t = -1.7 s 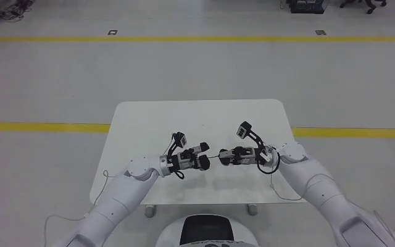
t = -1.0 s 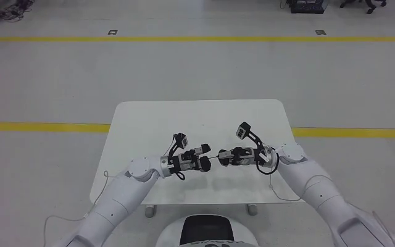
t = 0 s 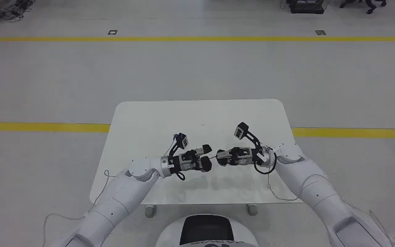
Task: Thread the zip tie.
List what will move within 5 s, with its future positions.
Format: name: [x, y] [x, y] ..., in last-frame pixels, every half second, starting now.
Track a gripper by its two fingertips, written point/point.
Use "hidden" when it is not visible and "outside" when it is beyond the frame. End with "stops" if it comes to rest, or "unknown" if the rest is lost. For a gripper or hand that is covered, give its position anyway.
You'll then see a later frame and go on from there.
black zip tie: [209, 158] [208, 158] [208, 158] [207, 158] [207, 158] [207, 159] [206, 160] [206, 160] [202, 158] [195, 154] [191, 154]
robot's left gripper: [210, 164]/[208, 147] [213, 161]/[212, 151] [214, 160]/[213, 153] [214, 159]/[214, 154] [215, 159]/[215, 156] [215, 158]/[215, 157] [215, 158]/[215, 157] [215, 158]/[215, 158] [211, 156]/[211, 156] [206, 152]/[206, 152] [199, 150]/[199, 150]
robot's right gripper: [216, 156]/[216, 156] [215, 157]/[215, 157] [216, 158]/[216, 158] [216, 157]/[216, 157] [217, 156]/[217, 157] [216, 158]/[216, 158] [216, 158]/[216, 158] [215, 158]/[215, 159] [222, 147]/[220, 161] [225, 145]/[222, 162] [221, 146]/[221, 162]

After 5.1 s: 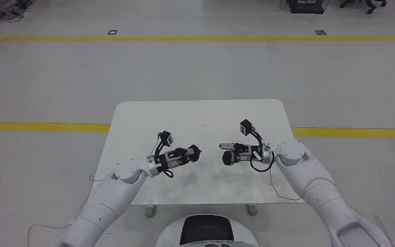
robot's right gripper: [221, 144]/[223, 159] [218, 143]/[229, 152] [218, 142]/[239, 149] [218, 146]/[243, 150] [225, 146]/[253, 148] [224, 151]/[253, 151] [223, 153]/[252, 152] [223, 152]/[254, 150] [221, 152]/[252, 156] stops

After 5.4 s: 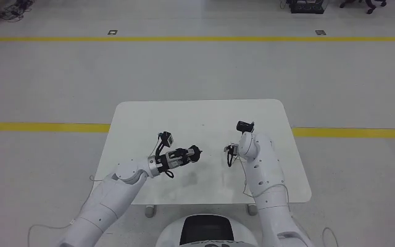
robot's right gripper: [222, 149]/[251, 158] [227, 151]/[245, 157] [229, 151]/[245, 156] [229, 150]/[243, 155] [229, 152]/[244, 157] [230, 153]/[244, 157] [230, 154]/[243, 157] [232, 154]/[242, 156] [234, 155]/[241, 156] [237, 156]/[237, 156] [237, 153]/[237, 153]

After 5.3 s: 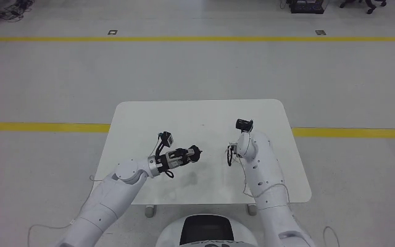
black zip tie: [237, 155] [236, 152] [241, 140] [239, 134] [229, 136] [224, 140] [221, 143] [221, 139] [220, 134] [220, 129] [218, 128]
robot's right gripper: [236, 151]/[237, 151] [236, 145]/[237, 145] [243, 133]/[243, 133] [239, 126]/[239, 126] [226, 131]/[226, 131] [221, 135]/[221, 135] [218, 138]/[218, 138] [216, 136]/[216, 136] [218, 127]/[218, 127] [218, 123]/[218, 123] [217, 122]/[217, 122]

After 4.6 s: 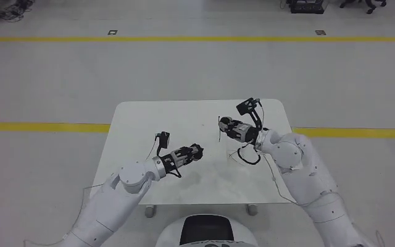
black zip tie: [220, 128] [218, 128] [215, 128] [213, 131] [211, 132] [209, 132] stops
robot's right gripper: [218, 123]/[218, 123] [216, 122]/[217, 122] [214, 122]/[215, 122] [210, 126]/[210, 126] [210, 126]/[210, 126] [208, 126]/[208, 126] stops

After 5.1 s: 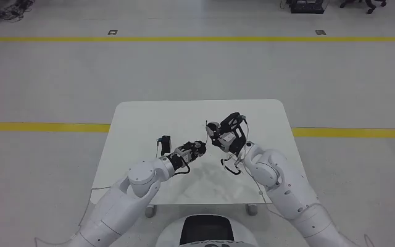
robot's right gripper: [205, 127]/[206, 127] [205, 127]/[206, 127] [206, 127]/[206, 127] [205, 127]/[205, 127] [205, 128]/[205, 127] [205, 127]/[205, 127] [204, 128]/[204, 128] [202, 129]/[203, 129] [202, 129]/[203, 129] [206, 131]/[206, 131] [207, 135]/[208, 134]

